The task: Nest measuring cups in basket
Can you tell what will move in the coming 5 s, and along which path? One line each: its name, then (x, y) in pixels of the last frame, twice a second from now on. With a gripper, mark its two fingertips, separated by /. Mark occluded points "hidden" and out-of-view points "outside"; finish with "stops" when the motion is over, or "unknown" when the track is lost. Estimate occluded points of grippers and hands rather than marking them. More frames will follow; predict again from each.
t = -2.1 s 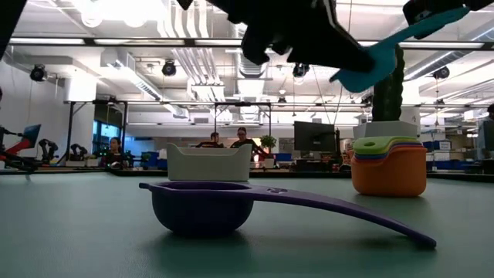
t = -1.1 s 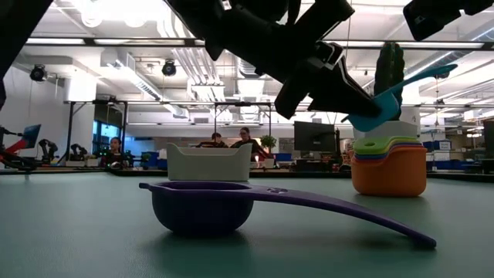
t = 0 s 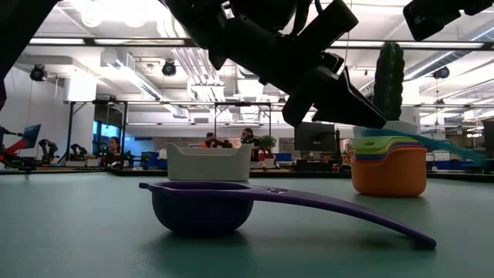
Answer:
robot's left gripper: (385, 118)/(386, 122) (380, 117)/(381, 120) (352, 84)/(352, 85) (309, 96)/(308, 97) (255, 127)/(253, 127) (259, 130)/(259, 130) (261, 128)/(261, 128) (273, 115)/(274, 113) (237, 107)/(231, 104) (197, 94)/(192, 90) (202, 87)/(199, 84)
robot's right gripper: (416, 6)/(416, 6) (417, 6)/(417, 6) (414, 8)/(414, 8) (410, 10)/(410, 10) (433, 102)/(433, 102) (438, 130)/(438, 130) (448, 145)/(448, 145) (422, 115)/(422, 115) (451, 136)/(451, 136) (437, 162)/(437, 162) (424, 150)/(424, 150)

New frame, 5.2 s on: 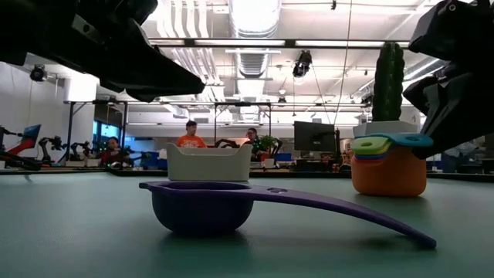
teal measuring cup: (401, 141) (387, 141) (377, 141) (376, 141) (376, 141) (376, 141) (376, 141) hidden (376, 141) stops
purple measuring cup: (247, 208) (247, 208) (247, 208) (247, 208) (247, 208) (247, 208) (260, 194) (293, 158) (313, 48) (352, 48) (376, 59)
robot's left gripper: (202, 87)/(199, 84) (204, 88)/(201, 85) (204, 89)/(201, 85) (216, 73)/(214, 67) (185, 97)/(179, 86) (191, 157)/(181, 144) (186, 197)/(180, 195) (217, 156)/(217, 156) (289, 66)/(289, 66) (331, 64)/(331, 64) (347, 76)/(347, 76)
robot's right gripper: (419, 148)/(419, 148) (405, 136)/(405, 136) (399, 132)/(399, 132) (415, 59)/(415, 59) outside (409, 14)/(409, 14) (406, 23)/(406, 23) (409, 31)/(409, 31) (415, 47)/(415, 47) (426, 37)/(426, 37) (434, 33)/(434, 33)

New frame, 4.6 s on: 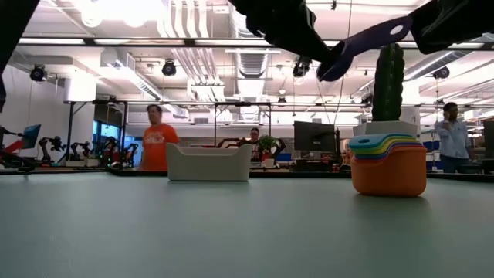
purple measuring cup: (360, 48) (380, 68) (401, 115) (398, 133) (411, 137) (411, 137) (411, 137) (412, 136) (415, 136) (406, 136) (388, 137)
robot's left gripper: (335, 61)/(335, 61) (353, 83)/(353, 83) (370, 110)/(370, 110) (372, 110)/(372, 110) (364, 99)/(364, 100) (325, 75)/(324, 75) (290, 92)/(290, 92) (292, 93)/(292, 93) (287, 103)/(287, 103) (314, 148)/(315, 149) (337, 146)/(338, 146)
robot's right gripper: (430, 34)/(430, 34) (435, 33)/(435, 33) (435, 34)/(435, 34) (436, 37)/(436, 37) (436, 38)/(436, 38) (439, 77)/(439, 77) (468, 132)/(468, 132) (473, 133)/(473, 133) (460, 110)/(460, 110) (447, 137)/(447, 137) (415, 132)/(415, 132)

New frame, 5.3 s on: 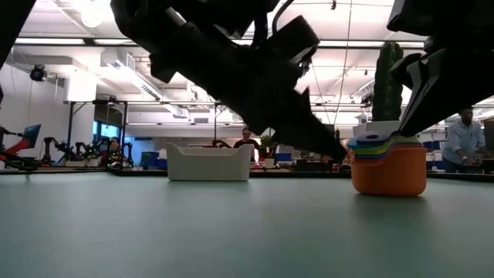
teal measuring cup: (376, 141) (378, 142) (380, 142) (381, 142) (381, 142) (381, 142) (381, 142) (381, 142) (368, 139) (364, 133) (345, 115)
purple measuring cup: (379, 137) (379, 137) (379, 137) (379, 137) (379, 137) (379, 137) (379, 137) (379, 137) (364, 131) (361, 125) (343, 109)
nested colourful measuring cups with orange outer cup: (388, 167) (388, 167) (388, 167) (388, 167) (388, 167) (388, 167) (388, 167) (388, 167) (381, 164) (377, 159) (360, 142)
robot's left gripper: (343, 154)/(345, 154) (350, 147)/(352, 147) (348, 145)/(349, 146) (324, 98)/(324, 97) (314, 61)/(314, 59) (330, 49)/(331, 47) (326, 53)/(327, 51) (324, 45)/(325, 43) (324, 45)/(325, 44) (323, 47)/(324, 45) (297, 20)/(298, 18)
robot's right gripper: (405, 128)/(405, 128) (405, 127)/(405, 127) (408, 121)/(408, 121) (433, 59)/(433, 59) (434, 64)/(434, 64) (439, 78)/(433, 80) (436, 119)/(402, 108) (418, 158)/(391, 137) (408, 164)/(394, 152) (407, 147)/(400, 142) (390, 132)/(386, 128)

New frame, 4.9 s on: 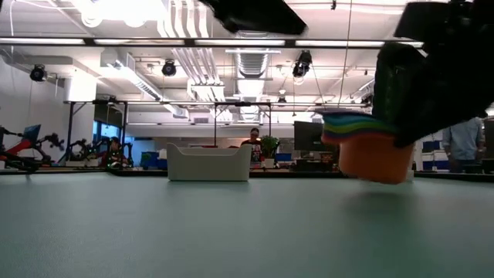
teal measuring cup: (356, 122) (281, 76) (227, 71) (202, 107) (198, 133) (201, 141) (206, 149) stops
purple measuring cup: (354, 116) (281, 72) (227, 69) (202, 105) (198, 131) (201, 139) (205, 147) stops
nested colourful measuring cups with orange outer cup: (370, 149) (294, 101) (238, 92) (214, 123) (209, 147) (210, 155) (211, 162) stops
robot's left gripper: (308, 33)/(308, 32) outside outside outside outside outside outside outside outside outside outside
robot's right gripper: (397, 138)/(392, 134) (307, 81)/(306, 80) (249, 77)/(250, 76) (224, 108)/(225, 107) (220, 135)/(221, 134) (223, 142)/(224, 141) (221, 143)/(224, 141) (228, 135)/(231, 134) (244, 111)/(244, 111) (263, 88)/(263, 88) (313, 71)/(313, 71)

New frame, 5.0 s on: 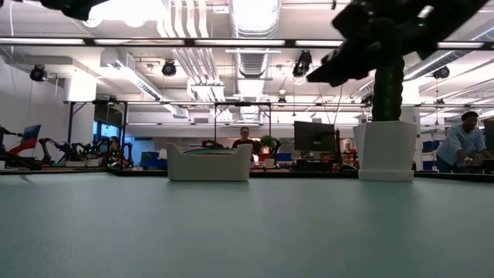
robot's left gripper: outside (114, 4)/(112, 2) (107, 14)/(106, 12) (104, 26)/(103, 23) (104, 33)/(102, 30) (110, 47)/(109, 45) stops
robot's right gripper: (310, 72)/(309, 73) (352, 56)/(351, 56) (376, 52)/(375, 52) (388, 44)/(388, 44) (394, 43)/(394, 44) (396, 58)/(395, 58) (395, 62)/(395, 62) stops

